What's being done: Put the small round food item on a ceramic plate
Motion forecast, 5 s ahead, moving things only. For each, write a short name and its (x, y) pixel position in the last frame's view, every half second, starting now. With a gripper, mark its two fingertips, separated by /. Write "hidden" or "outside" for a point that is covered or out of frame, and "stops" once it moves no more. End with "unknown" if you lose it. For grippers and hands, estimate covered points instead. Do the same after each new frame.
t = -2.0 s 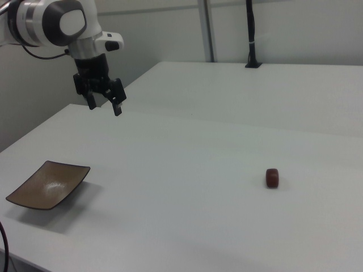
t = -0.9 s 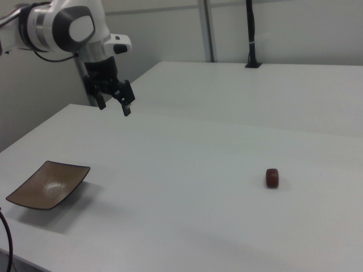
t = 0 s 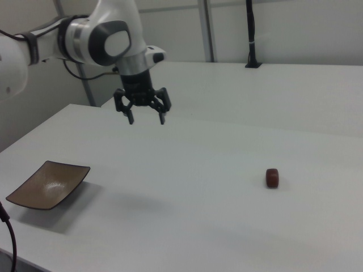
small reddish-brown food item: (272, 178) (272, 178) (272, 178) (272, 178) (272, 178) (272, 178) (272, 178) (271, 178) (269, 178) (261, 173) (243, 158)
gripper: (163, 123)/(135, 124) (196, 121)/(168, 121) (228, 119)/(200, 118) (252, 135)/(225, 134) (268, 145)/(241, 143) (276, 147)/(249, 145) (279, 155)/(253, 154) (280, 167)/(253, 165) (281, 175)/(259, 174) (275, 177)/(266, 176) (268, 168)/(258, 168)

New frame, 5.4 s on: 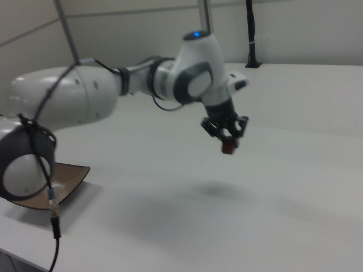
small reddish-brown food item: (229, 146) (171, 135) (114, 125) (74, 144) (52, 162) (52, 173) (53, 184) (53, 190) stops
gripper: (240, 147)/(229, 147) (178, 129)/(168, 128) (124, 127)/(114, 125) (82, 148)/(73, 147) (55, 169)/(47, 167) (58, 185)/(51, 183) (62, 187)/(53, 185) (68, 183)/(48, 178) (92, 158)/(73, 153) (121, 129)/(101, 124) (130, 130)/(108, 124)

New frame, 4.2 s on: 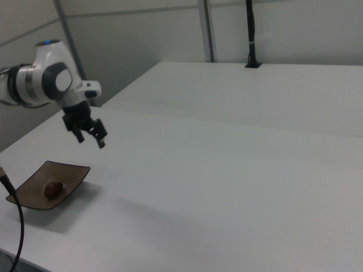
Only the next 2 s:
gripper: (104, 146)/(85, 141) (125, 129)/(105, 123) (134, 130)/(110, 125) (137, 115)/(112, 110) (136, 113)/(111, 108)

